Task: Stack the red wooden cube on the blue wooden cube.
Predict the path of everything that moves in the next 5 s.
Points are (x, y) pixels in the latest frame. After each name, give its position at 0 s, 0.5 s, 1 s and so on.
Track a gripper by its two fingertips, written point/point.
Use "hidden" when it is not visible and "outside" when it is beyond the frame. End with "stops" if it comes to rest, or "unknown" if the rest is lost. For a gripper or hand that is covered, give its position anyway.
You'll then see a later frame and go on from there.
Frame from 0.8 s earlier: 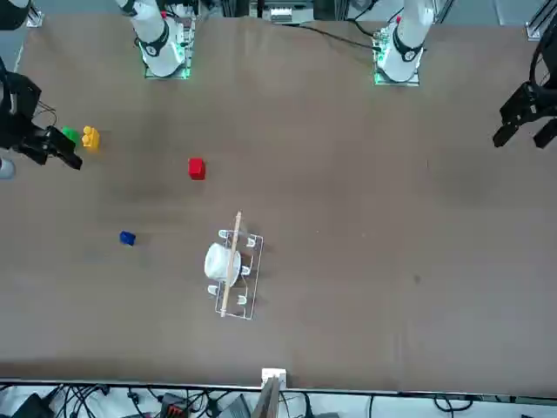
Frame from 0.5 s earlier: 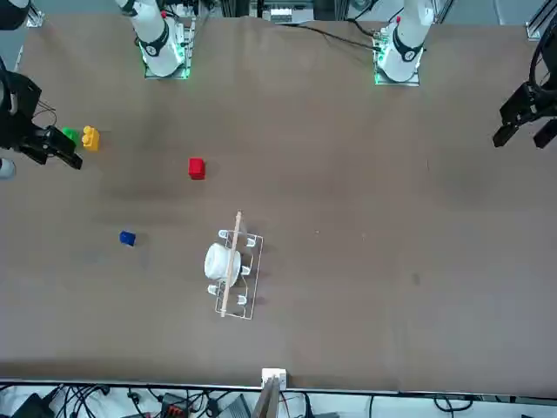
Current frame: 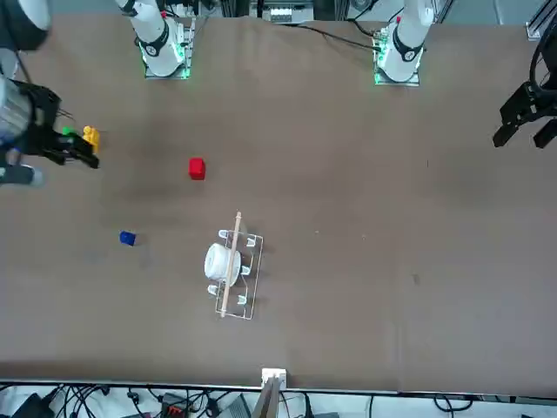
red wooden cube: (197, 169) (197, 169) (197, 169) (197, 169) (197, 169) (195, 172) (194, 176) (192, 179) (164, 195) (137, 211) (121, 222)
left gripper: (97, 166)/(62, 163) (143, 180)/(113, 179) (163, 176)/(139, 175) (184, 171)/(164, 172) (205, 166)/(190, 168) (204, 169)/(189, 172) (203, 172)/(187, 175) (202, 175)/(186, 179) (174, 190)/(157, 195) (145, 206)/(128, 212) (130, 217)/(112, 224)

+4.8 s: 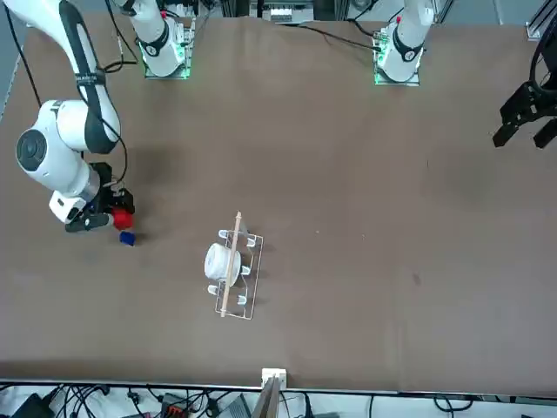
red wooden cube: (123, 219) (119, 226) (115, 234) stops
left gripper: (131, 213)/(114, 220) (128, 221)/(111, 228) (125, 228)/(107, 236) (125, 228)/(107, 236) (128, 227)/(110, 235) (128, 227)/(110, 235) (128, 227)/(110, 235) (128, 227)/(110, 235) (129, 226)/(107, 237) (129, 226)/(104, 238) (111, 220)/(83, 226)

